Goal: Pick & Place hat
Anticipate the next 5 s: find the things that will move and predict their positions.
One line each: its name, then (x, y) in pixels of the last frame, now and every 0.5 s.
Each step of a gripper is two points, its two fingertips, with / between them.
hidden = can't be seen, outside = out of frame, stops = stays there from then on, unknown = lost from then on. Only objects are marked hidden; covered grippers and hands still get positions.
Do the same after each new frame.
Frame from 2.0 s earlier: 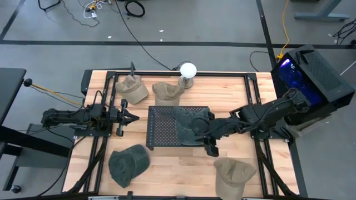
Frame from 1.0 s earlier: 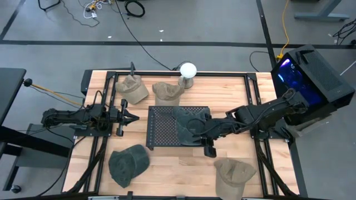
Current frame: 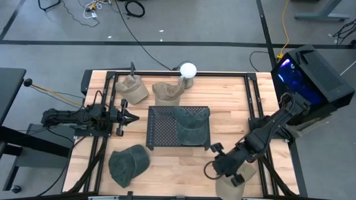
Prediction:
robot's right gripper: (218, 175)/(215, 170) (229, 175)/(225, 169) (237, 179)/(229, 174) (237, 180)/(229, 174) (239, 180)/(231, 175) (239, 179)/(231, 173) (237, 178)/(232, 174) (235, 177)/(234, 176) (236, 177)/(235, 177) (236, 179)/(236, 179) (235, 183)/(235, 183)

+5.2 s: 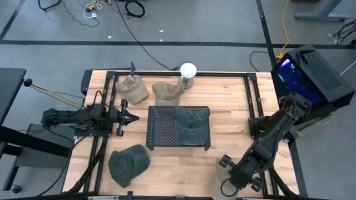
tan baseball cap: (229, 180) (219, 178) (207, 173) (199, 163) (189, 147) (179, 131) (171, 124) (164, 122) (156, 122) stops
robot's right gripper: (233, 182)/(233, 182) (224, 178)/(224, 178) (213, 173)/(213, 173) (206, 165)/(206, 165) (193, 144)/(193, 144) (186, 129)/(186, 129) (177, 120)/(177, 120) (171, 117)/(171, 117) (160, 119)/(160, 119) (156, 122)/(156, 122) (155, 119)/(155, 119)

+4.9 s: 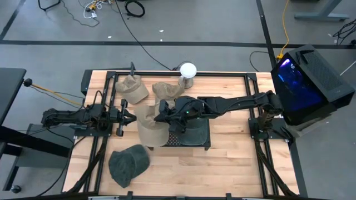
tan baseball cap: (154, 123) (155, 119) (157, 120) (159, 120) (160, 123) stops
robot's right gripper: (155, 120)/(155, 120) (156, 117)/(156, 117) (158, 117)/(158, 117) (160, 120)/(160, 120) (161, 120)/(161, 120) (162, 120)/(162, 120) (162, 120)/(162, 120) (163, 121)/(163, 121) (163, 121)/(162, 120) (164, 121)/(162, 119) (165, 122)/(160, 117)

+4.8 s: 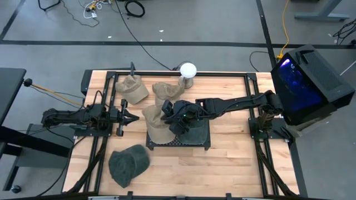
robot's right gripper: (165, 122)/(161, 118) (164, 121)/(159, 115) (163, 106)/(162, 97) (166, 105)/(165, 96) (166, 116)/(164, 106) (166, 120)/(164, 110) (166, 107)/(166, 98) (178, 97)/(180, 88) (198, 106)/(200, 98) (212, 112)/(213, 104) (217, 118)/(216, 111)

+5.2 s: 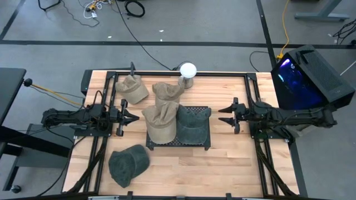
robot's left gripper: (139, 118)/(139, 119) (139, 118)/(139, 119) (139, 118)/(139, 119) (139, 118)/(139, 119) (139, 118)/(139, 119) (139, 118)/(139, 119) (139, 118)/(139, 119) (139, 118)/(139, 119) (136, 117)/(136, 118) (122, 109)/(121, 110) (105, 98)/(105, 98)
robot's right gripper: (218, 118)/(218, 111) (221, 122)/(220, 119) (223, 119)/(223, 118) stops

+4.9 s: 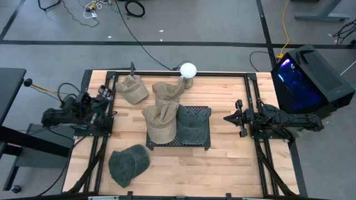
robot's left gripper: (108, 101)/(107, 101) (101, 86)/(101, 86) (102, 81)/(101, 82) (110, 74)/(111, 75) (115, 70)/(116, 71) (123, 72)/(123, 73) (125, 73)/(125, 74) (129, 73)/(129, 74) (129, 62)/(129, 63) (130, 57)/(130, 57) (131, 63)/(132, 63)

